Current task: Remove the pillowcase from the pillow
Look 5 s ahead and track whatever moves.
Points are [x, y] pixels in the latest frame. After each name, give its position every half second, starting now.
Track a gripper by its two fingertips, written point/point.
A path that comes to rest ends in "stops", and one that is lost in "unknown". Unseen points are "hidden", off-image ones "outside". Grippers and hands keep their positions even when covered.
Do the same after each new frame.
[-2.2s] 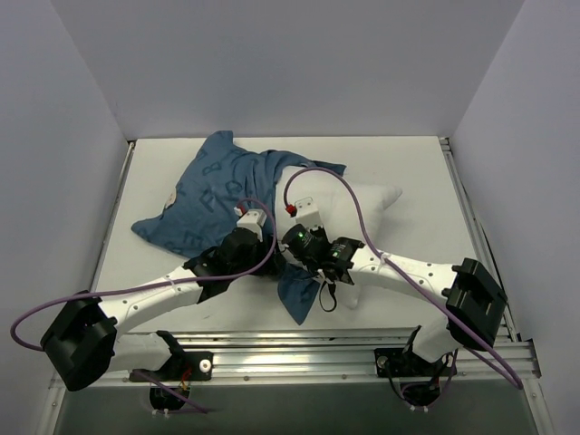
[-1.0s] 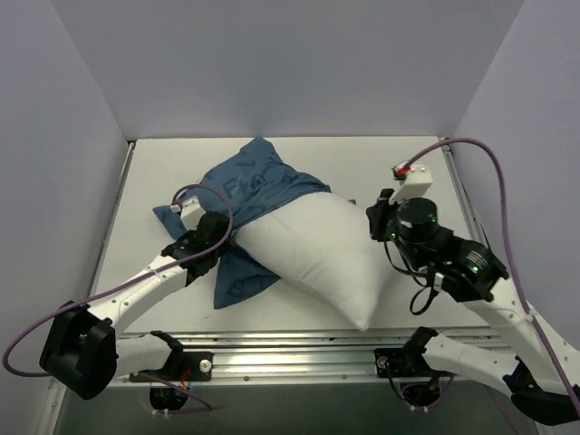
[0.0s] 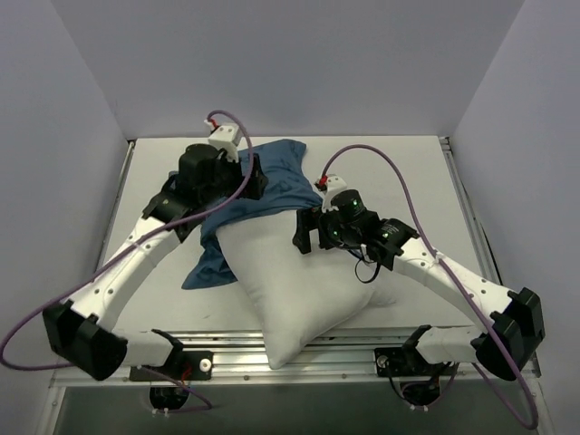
white pillow: [290, 264] [290, 262] [293, 270] [317, 276] [323, 268] [328, 266] [331, 263] [333, 256] [333, 259] [334, 279] [336, 291]
blue pillowcase: [250, 204] [250, 204] [241, 208] [248, 231] [243, 228] [245, 230] [246, 230] [251, 222] [255, 223] [252, 233] [258, 236]
robot's left gripper: [235, 176]/[266, 181] [274, 183]/[284, 187] [256, 169]/[256, 169] [234, 167]/[234, 167] [212, 165]/[235, 159] [190, 210]/[220, 202] [197, 251]/[223, 242] [218, 261]/[243, 253] [232, 235]/[247, 231] [215, 227]/[217, 226] [206, 222]/[207, 221]
robot's right gripper: [295, 240]/[323, 231] [289, 234]/[307, 229] [301, 236]/[301, 236] [332, 244]/[332, 244] [327, 231]/[342, 227] [291, 233]/[322, 213] [269, 254]/[290, 232] [285, 227]/[285, 227] [285, 233]/[285, 233] [298, 241]/[298, 241] [317, 244]/[317, 244]

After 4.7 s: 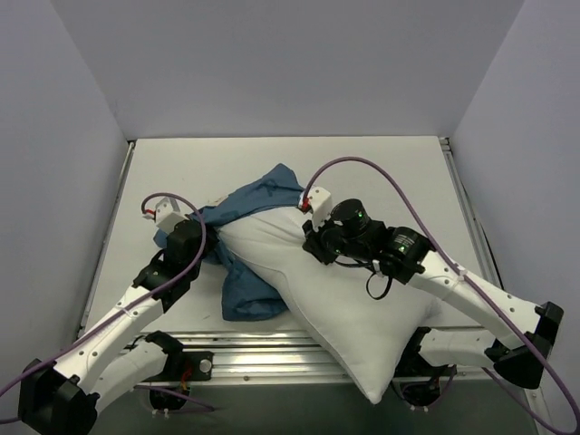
white pillow: [334, 288] [326, 289] [296, 282] [298, 284] [302, 278] [311, 258] [314, 254] [316, 260] [304, 278] [256, 301] [260, 303]
blue pillowcase: [249, 237] [253, 233] [237, 226] [243, 225] [246, 221] [247, 207] [239, 202] [239, 208] [236, 213] [241, 203] [241, 207]
robot's left gripper: [208, 227]/[209, 227] [190, 228]/[192, 226] [198, 222]/[202, 219] [203, 228]/[207, 226] [197, 233]/[201, 230] [188, 214]/[212, 200] [210, 222]/[233, 212] [208, 211]/[213, 209] [187, 205]/[194, 197] [174, 192]/[181, 184] [209, 159]/[240, 158]
robot's right gripper: [306, 245]/[306, 245] [327, 241]/[327, 241] [283, 257]/[296, 244] [235, 286]/[254, 253] [260, 262]/[260, 262] [275, 223]/[275, 223] [277, 217]/[277, 217] [286, 222]/[286, 222] [310, 231]/[310, 231] [314, 235]/[320, 227] [293, 229]/[317, 219]

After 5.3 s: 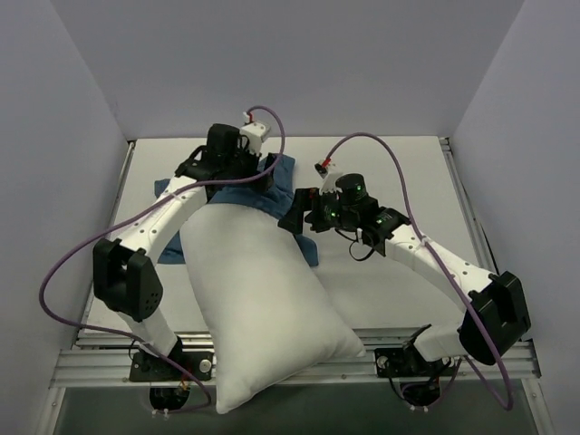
white pillow: [260, 303] [262, 304] [265, 304] [299, 300] [329, 270] [367, 241] [360, 229] [355, 218] [363, 203] [374, 202] [372, 198]
blue pillowcase: [239, 207] [238, 205] [235, 204] [228, 228] [220, 218] [205, 203] [141, 162] [181, 208] [199, 228] stops
robot's left gripper: [247, 170]/[273, 182] [260, 184]/[260, 184] [246, 176]/[246, 176] [218, 169]/[218, 169] [158, 158]/[158, 158] [148, 109]/[148, 109] [136, 48]/[136, 48] [228, 200]/[230, 201] [207, 195]/[241, 195] [167, 200]/[204, 196] [138, 214]/[177, 207]
robot's right gripper: [279, 224]/[302, 219] [257, 243]/[271, 240] [272, 245]/[272, 245] [295, 253]/[295, 253] [335, 241]/[335, 241] [360, 199]/[360, 199] [376, 181]/[376, 181] [369, 177]/[369, 177] [388, 148]/[388, 148] [405, 161]/[416, 171] [389, 156]/[418, 170]

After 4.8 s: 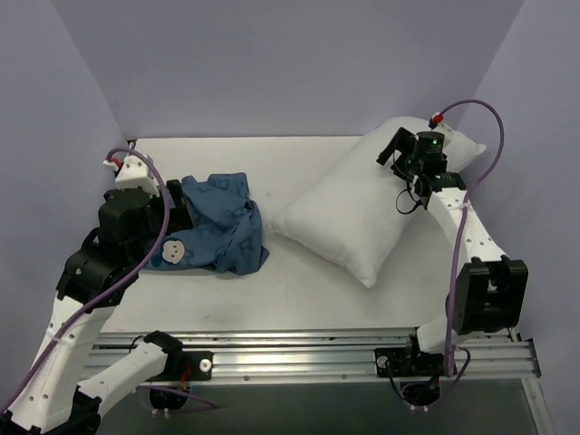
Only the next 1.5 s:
robot's left gripper: [147, 211]/[185, 205] [98, 222]/[142, 211] [19, 260]/[66, 239] [12, 270]/[59, 246]
robot's right gripper: [381, 154]/[406, 168] [439, 153]/[477, 171] [506, 203]/[552, 225] [504, 214]/[551, 236]

